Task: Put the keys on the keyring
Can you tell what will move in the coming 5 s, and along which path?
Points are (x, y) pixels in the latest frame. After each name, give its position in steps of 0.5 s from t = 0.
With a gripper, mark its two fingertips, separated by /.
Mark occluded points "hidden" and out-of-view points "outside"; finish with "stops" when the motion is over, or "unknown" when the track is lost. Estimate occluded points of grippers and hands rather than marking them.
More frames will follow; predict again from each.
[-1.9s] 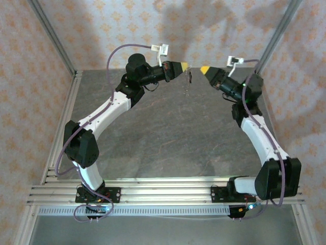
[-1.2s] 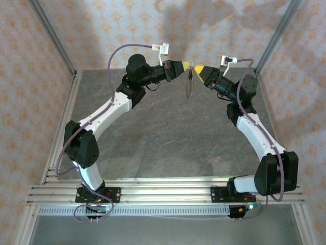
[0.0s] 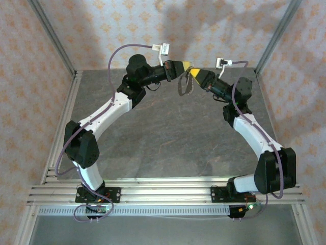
key with black tag: (188, 75) (189, 76) (190, 77) (192, 76) (192, 75) (192, 75) (193, 74) (193, 73) (192, 73) (193, 73) (197, 74)
robot's right gripper: (191, 71)/(191, 71) (190, 71)/(190, 71) (192, 71)/(192, 72) (203, 77)/(205, 79) (195, 83)/(199, 84) (192, 80)/(196, 81) (193, 76)/(197, 77) (192, 76)/(196, 77) (187, 77)/(192, 77) (191, 79)/(192, 79) (194, 81)/(194, 81)

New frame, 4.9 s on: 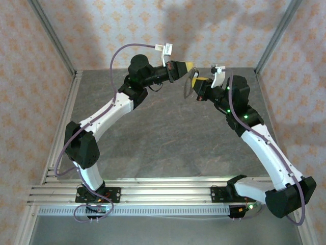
metal plate with keyrings: (190, 84) (191, 85) (194, 86) (194, 86) (195, 89) (194, 88) (192, 89) (193, 89) (193, 89) (190, 91) (177, 97)
key with black tag: (196, 74) (199, 75) (202, 76) (199, 75) (201, 75) (200, 75) (199, 76) (201, 74) (201, 73) (195, 77) (179, 86)
robot's left gripper: (192, 64)/(192, 64) (193, 68)/(193, 68) (194, 70)/(194, 70) (194, 70)/(194, 70) (194, 70)/(194, 70) (195, 71)/(195, 71) (195, 71)/(195, 71) (195, 71)/(195, 71) (195, 71)/(195, 71) (173, 66)/(185, 67) (150, 70)/(164, 68)
robot's right gripper: (194, 79)/(194, 79) (194, 81)/(194, 81) (201, 80)/(201, 80) (198, 79)/(198, 79) (200, 79)/(200, 79) (202, 79)/(202, 79) (198, 81)/(198, 81) (202, 78)/(202, 78) (200, 77)/(201, 77) (198, 80)/(198, 80) (176, 83)/(176, 82)

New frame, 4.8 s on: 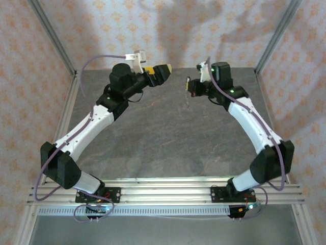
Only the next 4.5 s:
metal plate with keyrings: (187, 94) (163, 100) (150, 104) (154, 109) (156, 112) stops
key with black tag: (188, 81) (165, 94) (156, 112) (158, 122) (158, 129) stops
robot's left gripper: (156, 67)/(169, 66) (142, 71)/(156, 68) (140, 72)/(154, 69) (141, 74)/(155, 70) (142, 75)/(156, 71) (118, 82)/(136, 79) (93, 106)/(114, 104) (92, 120)/(111, 117) (98, 115)/(116, 113) (99, 113)/(116, 112)
robot's right gripper: (188, 85)/(188, 85) (160, 87)/(160, 87) (158, 118)/(158, 118) (162, 125)/(162, 125) (162, 137)/(172, 135) (187, 112)/(205, 113) (216, 100)/(235, 105) (227, 110)/(244, 116) (223, 112)/(240, 117) (222, 111)/(239, 116)

